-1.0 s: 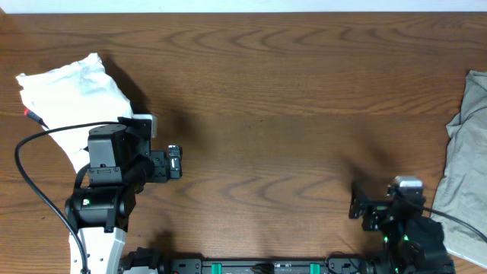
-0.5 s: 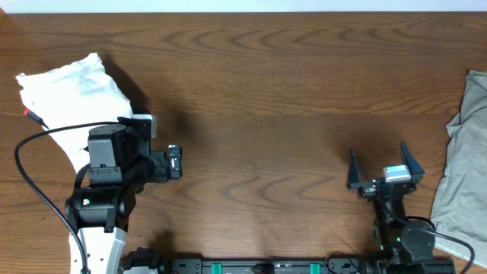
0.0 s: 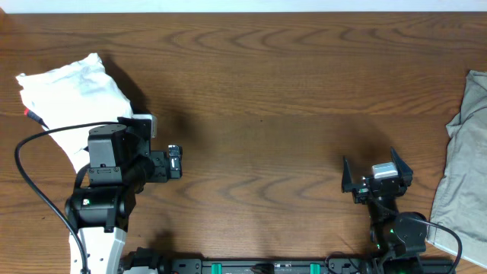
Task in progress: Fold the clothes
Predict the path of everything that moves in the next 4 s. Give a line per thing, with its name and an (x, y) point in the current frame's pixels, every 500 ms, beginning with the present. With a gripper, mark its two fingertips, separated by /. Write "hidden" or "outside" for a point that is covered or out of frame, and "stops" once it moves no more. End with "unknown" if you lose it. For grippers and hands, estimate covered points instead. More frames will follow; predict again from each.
robot's left gripper: (143, 148)/(181, 149) (143, 148)/(181, 149) (140, 147)/(179, 150) (141, 177)/(180, 181) (131, 153)/(173, 157) (135, 154)/(176, 158) stops

